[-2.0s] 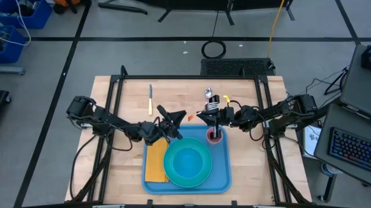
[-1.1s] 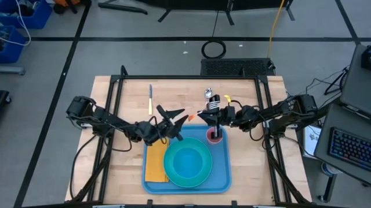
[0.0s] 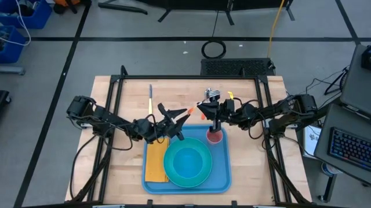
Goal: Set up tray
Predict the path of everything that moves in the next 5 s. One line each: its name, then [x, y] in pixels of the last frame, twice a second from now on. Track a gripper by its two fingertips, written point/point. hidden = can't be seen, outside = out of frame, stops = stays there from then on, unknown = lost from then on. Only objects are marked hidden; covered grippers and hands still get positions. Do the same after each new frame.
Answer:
fork with orange handle: [203, 102] [203, 102] [203, 103] [201, 105] [198, 105] [187, 101] [169, 99] [154, 106] [151, 116] [148, 126] [149, 134]
robot's left gripper: [186, 109]/[189, 113] [187, 108]/[189, 113] [187, 110]/[188, 111] [186, 108]/[186, 108] [181, 105]/[182, 105] [174, 105]/[174, 105] [164, 108]/[164, 108] [154, 120]/[154, 120] [151, 132]/[151, 132] [147, 142]/[147, 142] [146, 154]/[146, 154]
robot's right gripper: [198, 104]/[198, 104] [197, 105]/[197, 105] [197, 105]/[197, 105] [196, 106]/[196, 105] [194, 109]/[194, 107] [193, 109]/[194, 107] [193, 108]/[194, 107] [193, 108]/[194, 107] [194, 108]/[194, 106] [193, 107]/[193, 105] [180, 116]/[180, 114]

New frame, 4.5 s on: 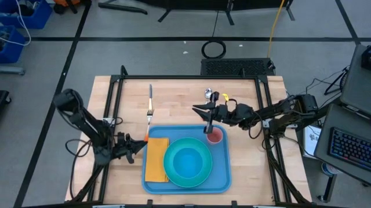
fork with orange handle: [148, 126] [149, 134] [149, 142] [159, 142] [166, 141] [166, 141] [166, 141] [166, 141] [165, 142] [158, 149] [152, 153]
robot's left gripper: [147, 142]/[147, 142] [146, 154]/[146, 154] [149, 158]/[149, 158] [159, 155]/[159, 155] [162, 154]/[162, 154] [163, 155]/[163, 155] [163, 154]/[163, 155] [158, 159]/[159, 162] [148, 163]/[149, 167] [141, 163]/[141, 167] [140, 163]/[141, 167]
robot's right gripper: [193, 107]/[193, 105] [180, 116]/[180, 114] [181, 119]/[181, 114] [175, 124]/[174, 116] [173, 129]/[172, 121] [172, 128]/[171, 123] [171, 124]/[171, 124] [171, 118]/[171, 118] [168, 123]/[168, 123] [156, 130]/[156, 130] [149, 134]/[149, 134]

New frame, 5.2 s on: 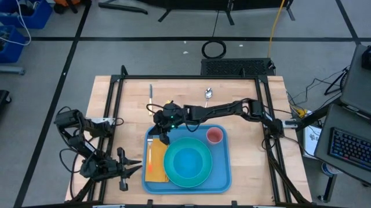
fork with orange handle: [150, 153] [150, 154] [149, 156] [149, 159] stops
robot's right gripper: [149, 134]/[149, 134] [149, 136]/[149, 136] [148, 137]/[148, 137] [148, 139]/[148, 139] [148, 141]/[148, 141] stops

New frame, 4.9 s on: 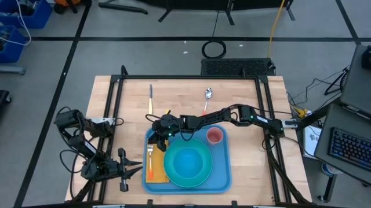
robot's left gripper: [141, 164]/[141, 168] [141, 164]/[141, 168] [141, 164]/[141, 168] [141, 164]/[141, 168] [141, 165]/[141, 169] [142, 164]/[142, 168] [146, 160]/[146, 164] [150, 148]/[151, 152] [152, 143]/[154, 146] [148, 140]/[150, 143] [142, 148]/[142, 152]
robot's right gripper: [148, 143]/[148, 141] [148, 142]/[148, 140] [148, 143]/[148, 139] [147, 143]/[148, 139] [146, 140]/[145, 136] [167, 135]/[165, 130] [188, 127]/[187, 122] [189, 128]/[188, 123] [190, 111]/[190, 107] [203, 87]/[205, 84] [210, 83]/[212, 81]

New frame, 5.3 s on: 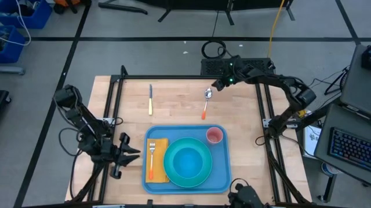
spoon with orange handle: [206, 103] [206, 103] [206, 103] [206, 103] [206, 104] [205, 104] [205, 105] [204, 103] [200, 102] [194, 103] [185, 123]
robot's right gripper: [211, 85]/[213, 83] [211, 89]/[213, 87] [210, 90]/[212, 88] [209, 90]/[212, 88] [208, 90]/[210, 89] [208, 91]/[210, 90] [206, 92]/[208, 91] [206, 91]/[206, 91] [202, 82]/[202, 82] [194, 85]/[194, 85] [184, 105]/[184, 105]

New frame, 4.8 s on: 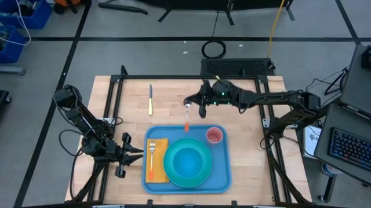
spoon with orange handle: [187, 116] [179, 135] [169, 149] [165, 152] [163, 154] [157, 158] [156, 159] stops
robot's right gripper: [187, 97]/[187, 97] [180, 117]/[180, 117] [166, 135]/[166, 135] [162, 136]/[162, 136] [161, 135]/[161, 135] [155, 139]/[155, 139] [150, 140]/[150, 140] [151, 142]/[151, 142] [152, 142]/[152, 142] [152, 143]/[152, 143] [155, 141]/[155, 141]

